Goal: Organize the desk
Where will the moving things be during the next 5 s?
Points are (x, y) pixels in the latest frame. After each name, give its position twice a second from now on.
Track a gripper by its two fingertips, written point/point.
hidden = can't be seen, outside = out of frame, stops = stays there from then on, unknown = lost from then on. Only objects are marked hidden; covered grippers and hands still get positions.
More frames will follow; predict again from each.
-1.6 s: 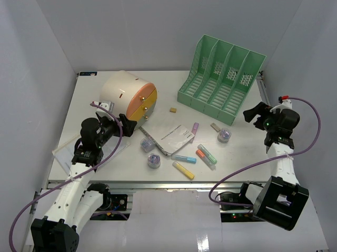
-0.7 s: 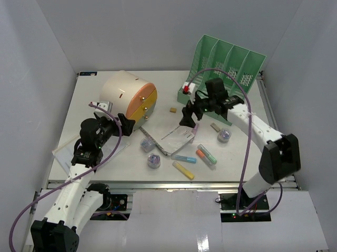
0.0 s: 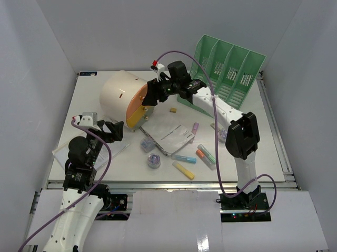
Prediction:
orange drawer: (138, 98) (140, 100) (142, 101) (145, 103) stops
robot's left gripper: (104, 120)/(122, 121) (103, 121)/(121, 121) (103, 121)/(121, 121) (104, 121)/(122, 122) (105, 121)/(123, 122) (109, 122)/(126, 124) (112, 122)/(129, 126) stops
robot's right gripper: (143, 104)/(149, 99) (140, 102)/(144, 100) (142, 102)/(144, 101) (155, 110)/(158, 109) (154, 113)/(163, 106) (170, 119)/(177, 108) (191, 130)/(199, 119) (201, 131)/(214, 126) (194, 124)/(203, 124) (192, 127)/(202, 127) (196, 127)/(202, 126)

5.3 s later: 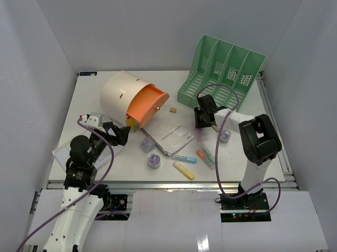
pink highlighter: (199, 134) (194, 120) (178, 87) (153, 85) (144, 101) (137, 107) (147, 108) stops
robot's left gripper: (113, 122)/(129, 126) (113, 122)/(130, 126) (113, 122)/(130, 126) (113, 121)/(129, 126) (113, 121)/(129, 126) (118, 122)/(133, 127) (147, 140)/(158, 143) (175, 170)/(192, 169) (179, 169)/(192, 166) (181, 170)/(190, 168) (184, 170)/(189, 169)
robot's right gripper: (197, 127)/(201, 126) (189, 116)/(193, 115) (180, 81)/(184, 79) (142, 63)/(145, 61) (142, 84)/(146, 84) (146, 82)/(158, 78) (192, 113)/(199, 99) (214, 131)/(222, 119) (217, 131)/(225, 120) (219, 130)/(227, 120) (220, 130)/(228, 120)

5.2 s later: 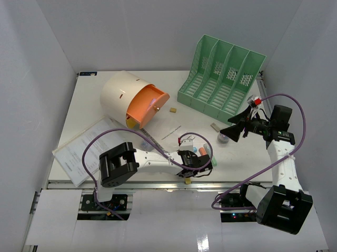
yellow highlighter: (186, 173) hidden hidden hidden hidden (144, 102) (144, 102) (144, 102) (144, 102) (144, 102) hidden
green highlighter: (210, 155) (210, 155) (210, 155) (210, 155) (210, 155) (210, 155) (210, 155) (213, 154) (218, 152) (214, 143) hidden
robot's left gripper: (184, 171)/(188, 171) (177, 162)/(182, 163) (166, 112)/(171, 113) (142, 82)/(147, 84) (137, 90)/(152, 95) (131, 98)/(150, 105) (115, 118)/(134, 125) (113, 118)/(133, 124) (114, 118)/(133, 124) stops
robot's right gripper: (220, 130)/(228, 120) (220, 131)/(227, 121) (220, 131)/(227, 121) (220, 132)/(226, 122) (219, 134)/(225, 124) (209, 144)/(217, 134) (208, 152)/(216, 146) (207, 150)/(214, 145) (210, 147)/(213, 144) (199, 120)/(201, 117) (162, 96)/(162, 91)

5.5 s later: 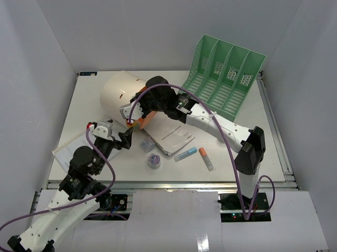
blue highlighter: (186, 154) (186, 154) (186, 154) (186, 154) hidden (186, 154) (186, 154) (186, 154) hidden (181, 132) (151, 82)
robot's left gripper: (113, 120)/(132, 126) (111, 120)/(130, 126) (116, 120)/(135, 128) (147, 131)/(160, 143) (188, 153)/(198, 167) (192, 146)/(201, 157) (188, 148)/(195, 157) (184, 149)/(189, 156) (185, 154)/(188, 158) (182, 131)/(186, 135) (148, 81)/(153, 83)
robot's right gripper: (139, 99)/(137, 94) (141, 104)/(136, 89) (163, 97)/(165, 80) (206, 137)/(212, 127) (211, 131)/(217, 122) (213, 130)/(219, 120) stops

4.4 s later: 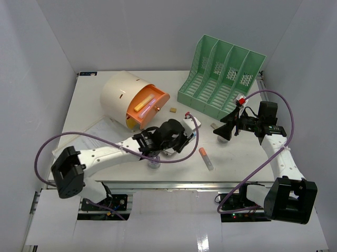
blue highlighter: (186, 140) (151, 82) hidden (151, 101) (151, 101) (151, 101) (151, 101) (151, 101) (151, 101) hidden hidden
orange highlighter: (206, 159) (206, 159) (206, 159) (206, 159) (206, 159) (209, 158) (212, 156) (198, 123) hidden (143, 110) (143, 110)
robot's left gripper: (184, 137)/(187, 141) (150, 82)/(155, 85) (146, 87)/(154, 91) (138, 88)/(153, 96) (120, 116)/(138, 125) (120, 116)/(139, 124) (121, 116)/(139, 125) (122, 116)/(140, 125) (121, 116)/(139, 125) (120, 117)/(138, 125) (119, 116)/(137, 125)
robot's right gripper: (213, 130)/(220, 120) (213, 131)/(220, 120) (213, 131)/(220, 121) (205, 138)/(211, 128) (202, 157)/(211, 147) (205, 157)/(210, 150) (206, 155)/(209, 151) (197, 137)/(198, 133) (165, 90)/(165, 84) (137, 97)/(136, 92) (142, 104)/(140, 95)

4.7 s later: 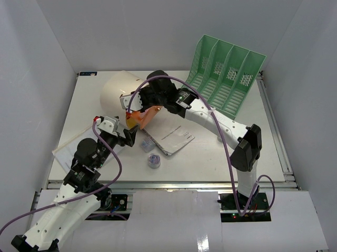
orange drawer: (147, 104) (147, 104) (147, 104) (147, 104) (147, 104) (147, 103) (144, 100) (140, 97) stops
robot's left gripper: (119, 116)/(137, 125) (119, 116)/(137, 125) (121, 117)/(138, 126) (144, 122)/(156, 134) (178, 116)/(185, 123) (170, 113)/(174, 117) (155, 102)/(165, 112) (146, 92)/(159, 102) (145, 92)/(159, 102) (151, 97)/(168, 105) (131, 122)/(147, 128)
robot's right gripper: (138, 98)/(137, 93) (143, 105)/(140, 91) (146, 98)/(146, 82) (195, 122)/(198, 112) (202, 133)/(203, 132) (203, 132)/(204, 131) (203, 132)/(204, 131) (204, 132)/(204, 131) (204, 132)/(204, 130) (204, 132)/(204, 131) (192, 132)/(193, 129)

